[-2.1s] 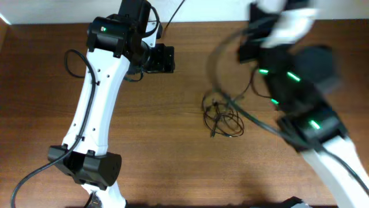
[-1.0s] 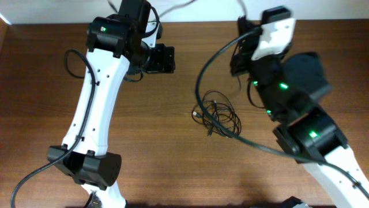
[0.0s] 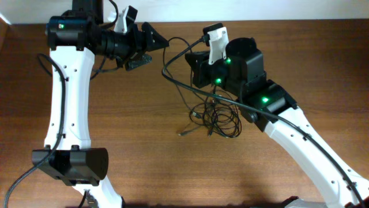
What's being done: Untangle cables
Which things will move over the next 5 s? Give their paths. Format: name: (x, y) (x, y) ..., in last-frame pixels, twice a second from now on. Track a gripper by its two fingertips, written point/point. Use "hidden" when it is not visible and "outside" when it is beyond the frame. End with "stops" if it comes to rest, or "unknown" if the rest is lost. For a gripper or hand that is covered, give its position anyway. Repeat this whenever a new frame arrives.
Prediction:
short black cable: (182, 90) (181, 91) (178, 97) (177, 96) (179, 93) (179, 93) (179, 93) (179, 94) (179, 94) (180, 62) (184, 39)
robot's left gripper: (151, 58)/(167, 43) (151, 64)/(163, 42) (157, 58)/(163, 34) (171, 58)/(176, 42) (172, 56)/(176, 43) (173, 53)/(175, 44) (173, 50)/(174, 46) (169, 49)/(170, 43) (169, 48)/(170, 45) (174, 26)/(174, 26) outside
robot's right gripper: (187, 56)/(187, 56) (186, 56)/(186, 56) (172, 64)/(172, 64) (167, 65)/(167, 65) (179, 59)/(180, 59) (176, 62)/(176, 61) (175, 63)/(175, 63) (176, 62)/(176, 62) (176, 62)/(176, 62) (164, 64)/(194, 55) (230, 60)/(263, 59)

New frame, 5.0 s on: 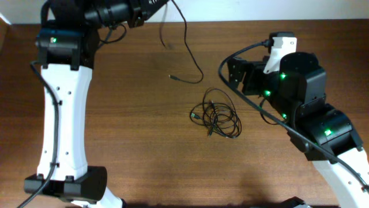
short black cable: (184, 39) (174, 36) (143, 27) (166, 23) (130, 38) (73, 42) (62, 47) (61, 49) stops
robot's left gripper: outside outside outside outside (106, 15)/(106, 15) (30, 29)/(31, 29) (1, 41)/(31, 37) (43, 62)/(60, 59) (72, 73)/(92, 61) (82, 77)/(92, 65) (75, 77)/(80, 70)
robot's right gripper: (230, 60)/(263, 59) (233, 74)/(265, 75) (225, 78)/(256, 78) (220, 81)/(249, 80) (221, 86)/(250, 86) (218, 94)/(247, 94) stops

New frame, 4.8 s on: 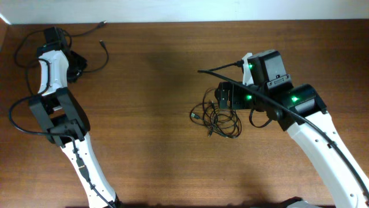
short black cable: (59, 50) (59, 50) (59, 50) (60, 48) (61, 45) (61, 43) (61, 43) (61, 42) stops
robot's left gripper: (76, 77)/(82, 70) (70, 80)/(78, 69) (66, 78)/(78, 69) (74, 73)/(74, 73) (67, 35)/(67, 35) (63, 48)/(67, 44) (72, 70)/(79, 62) (82, 67)/(89, 59) (83, 66)/(83, 65) (72, 33)/(72, 33) (64, 53)/(80, 35)

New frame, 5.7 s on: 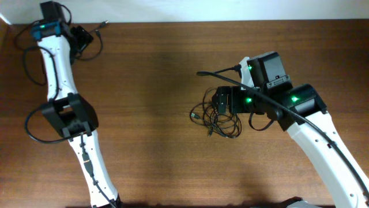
robot's left gripper: (75, 58)/(89, 42) (89, 66)/(89, 66) (87, 62)/(87, 62) (78, 49)/(78, 49) (66, 52)/(84, 37) (55, 30)/(76, 11) (96, 35)/(120, 25) (171, 64)/(195, 72) (202, 79)/(219, 89) (207, 66)/(218, 80) (208, 83)/(216, 93)
robot's right gripper: (214, 100)/(242, 99) (214, 100)/(242, 99) (214, 100)/(242, 100) (214, 101)/(242, 100) (215, 102)/(242, 101) (215, 106)/(243, 106) (246, 98)/(273, 107) (273, 98)/(298, 114) stops

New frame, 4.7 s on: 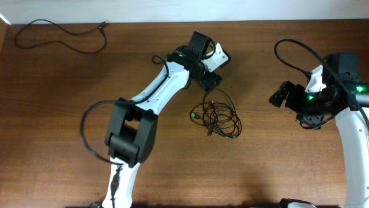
long black cable: (218, 114) (218, 114) (218, 114) (223, 111) (235, 102) (238, 93) (227, 83) (216, 73) (216, 66) (225, 62) (226, 57)
thin black USB cable: (220, 119) (220, 119) (220, 119) (223, 119) (230, 120) (234, 118) (232, 114) (231, 109) stops
robot's left gripper: (207, 70)/(218, 83) (208, 83)/(217, 94) (209, 85)/(215, 93) (212, 90)/(212, 90) (234, 66)/(234, 66) (246, 56)/(246, 56) (252, 47)/(252, 47) (193, 15)/(193, 15) (206, 16)/(206, 16) (211, 5)/(211, 5) outside
robot's right gripper: (271, 100)/(296, 116) (271, 99)/(296, 115) (271, 100)/(296, 115) (271, 100)/(296, 116) (269, 99)/(293, 115) (262, 95)/(283, 111) (263, 92)/(282, 103) (269, 92)/(287, 102) (253, 77)/(271, 86) (243, 83)/(256, 86) (235, 89)/(246, 82)

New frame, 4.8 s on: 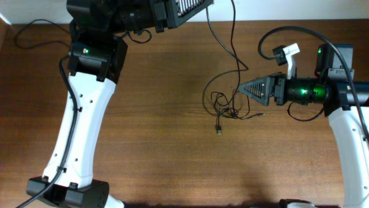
long black cable: (226, 59) (227, 55) (227, 51) (233, 44) (247, 59) (252, 74) (254, 73) (257, 72) (258, 70) (258, 70) (267, 68)
thin black USB cable: (231, 110) (230, 110) (230, 109) (230, 102) (238, 109) (236, 113) (236, 113) (237, 113) (237, 113) (237, 113) (228, 110)
robot's left gripper: outside outside outside (206, 16)/(206, 16) (180, 31)/(187, 31) (182, 59)/(198, 61) (206, 82)/(221, 87) (220, 89)/(233, 93) (227, 97)/(240, 100) (236, 94)/(237, 94) (205, 88)/(205, 88)
robot's right gripper: (240, 87)/(250, 84) (234, 82)/(248, 76) (231, 75)/(232, 75) (243, 55)/(243, 55) (268, 55)/(268, 55) (268, 47)/(268, 47) (276, 36)/(277, 36) (277, 36)/(277, 36) (281, 33)/(281, 33) (281, 33)/(281, 33) (298, 31)/(298, 31)

